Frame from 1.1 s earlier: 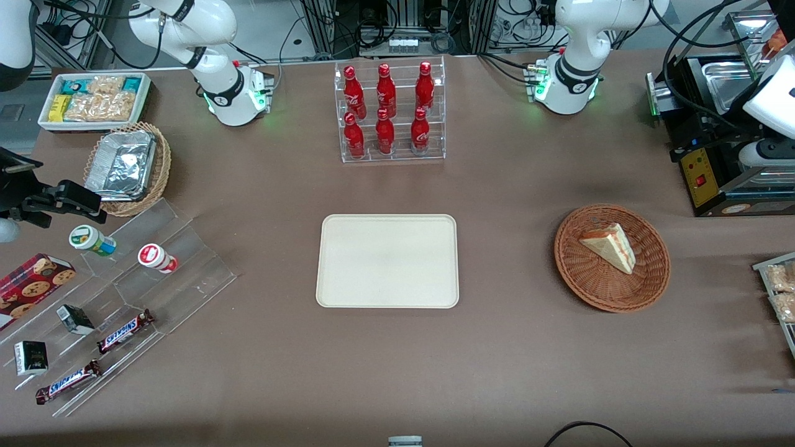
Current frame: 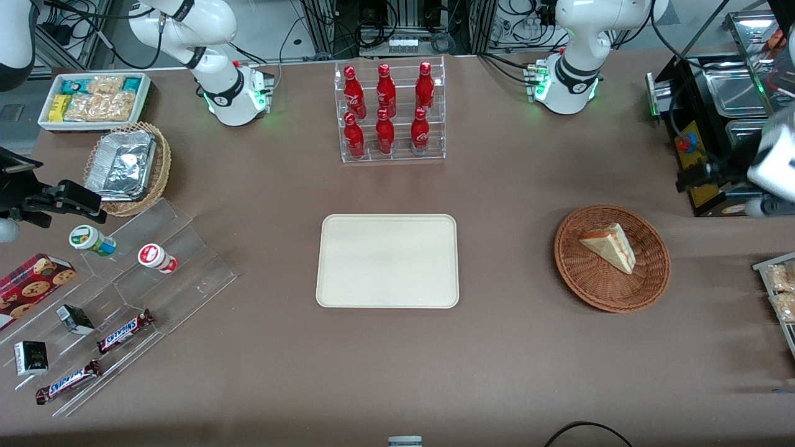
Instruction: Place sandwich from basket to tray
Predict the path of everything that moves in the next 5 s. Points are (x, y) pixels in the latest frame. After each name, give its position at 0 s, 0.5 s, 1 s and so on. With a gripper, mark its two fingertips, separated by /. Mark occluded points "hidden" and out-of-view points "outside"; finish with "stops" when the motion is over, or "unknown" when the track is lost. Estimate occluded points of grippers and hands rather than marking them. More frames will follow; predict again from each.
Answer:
triangular sandwich: (610, 246) (610, 246) (610, 246) (610, 246) (610, 246) (610, 246) (610, 246) (575, 254) (528, 265) hidden (425, 260)
gripper: (680, 189)/(728, 181) (678, 231)/(717, 215) (649, 244)/(676, 221) (635, 249)/(654, 223) (624, 258)/(639, 232) (606, 260)/(620, 234) (603, 253)/(611, 239) (599, 258)/(609, 245) (528, 266)/(542, 256) (442, 259)/(454, 255) (416, 254)/(430, 253)

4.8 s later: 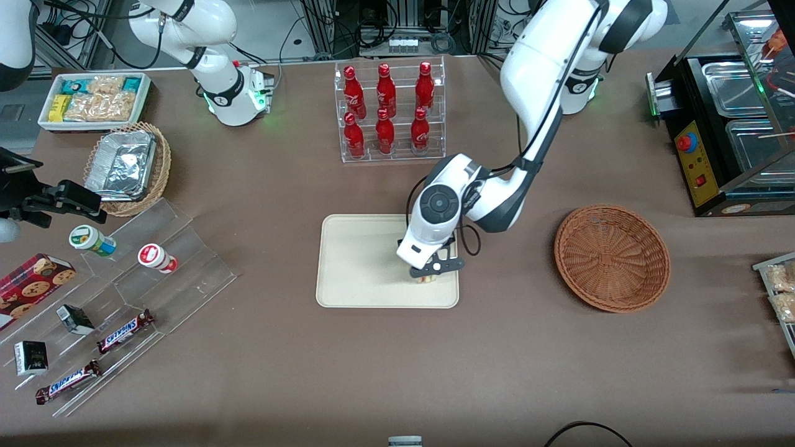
gripper: (417, 252)/(430, 249) (416, 256)/(431, 255) (416, 256)/(434, 255) (414, 265)/(441, 262) (478, 272)/(514, 260) (563, 256)/(600, 237) (647, 202)/(694, 191) (660, 173)/(710, 167) (660, 173)/(711, 167) (662, 172)/(714, 166) (654, 168)/(704, 162)

